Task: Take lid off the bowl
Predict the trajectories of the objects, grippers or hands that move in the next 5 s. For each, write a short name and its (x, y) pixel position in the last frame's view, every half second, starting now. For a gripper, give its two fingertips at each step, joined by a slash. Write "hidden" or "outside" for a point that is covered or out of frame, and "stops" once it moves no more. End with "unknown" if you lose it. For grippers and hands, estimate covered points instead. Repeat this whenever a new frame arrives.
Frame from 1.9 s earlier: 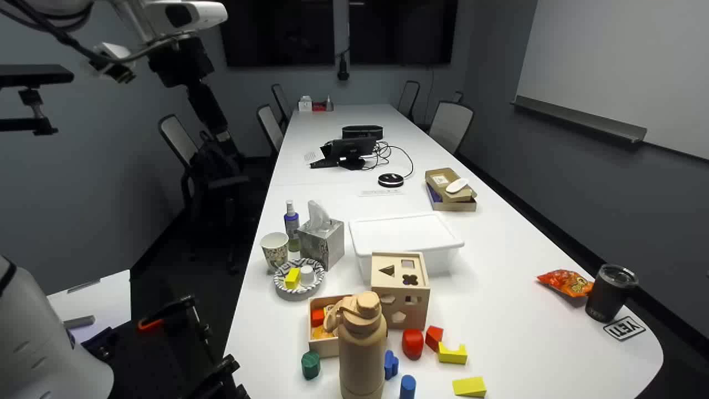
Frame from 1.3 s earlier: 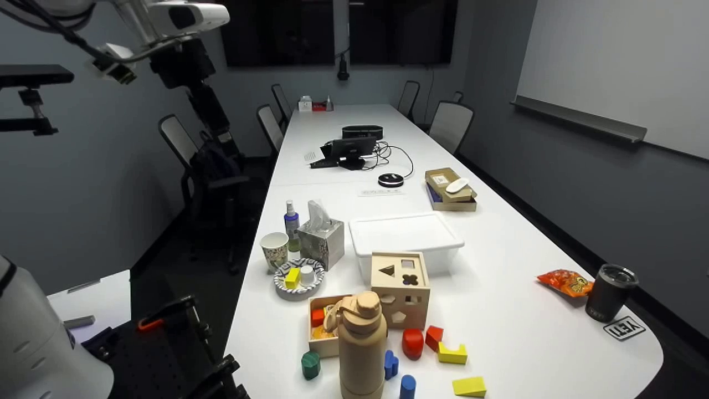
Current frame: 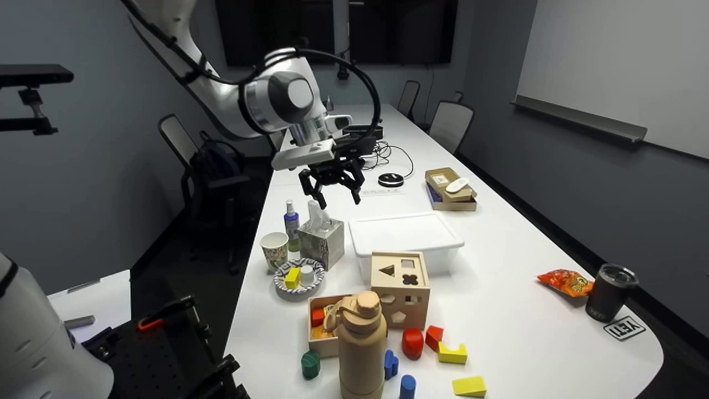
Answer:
gripper: (357, 201)/(325, 206) (367, 223)/(338, 229) (364, 229)/(338, 237) (366, 231)/(343, 242) (369, 218)/(349, 234) (370, 219)/(351, 235) (367, 233)/(346, 245) (365, 233)/(343, 243) (365, 240)/(343, 250) (369, 238)/(348, 249) (376, 236)/(356, 248)

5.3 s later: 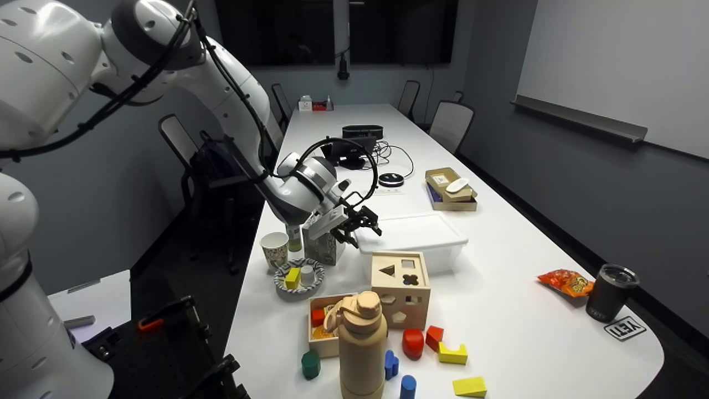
white plastic lid: (409, 232) (415, 231) (420, 231) (425, 231) (426, 231) (429, 230) (432, 229) (436, 229) (439, 228) (447, 227) (450, 226)
gripper: (379, 233)/(358, 245) (382, 228)/(362, 240) (386, 223)/(365, 235) (390, 220)/(370, 233) (395, 230)/(374, 239) (396, 234)/(373, 239) (404, 240)/(381, 243) (409, 240)/(386, 242) (413, 245)/(390, 246) (426, 247)/(403, 248) (433, 245)/(409, 247)

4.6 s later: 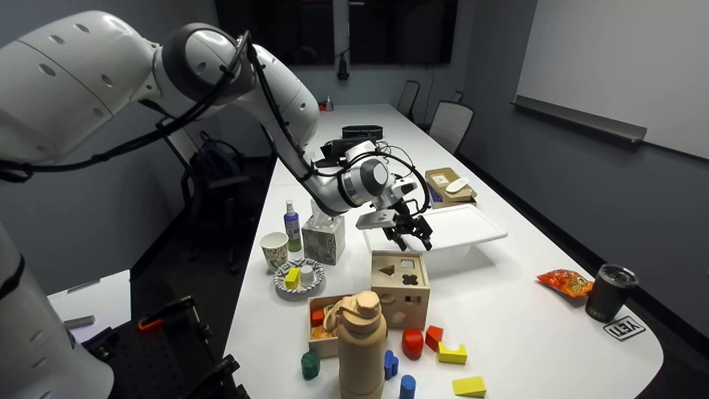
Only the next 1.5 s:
gripper: (429, 247)/(405, 248) (433, 245)/(410, 246) (414, 241)/(390, 239) (396, 210)/(372, 205)

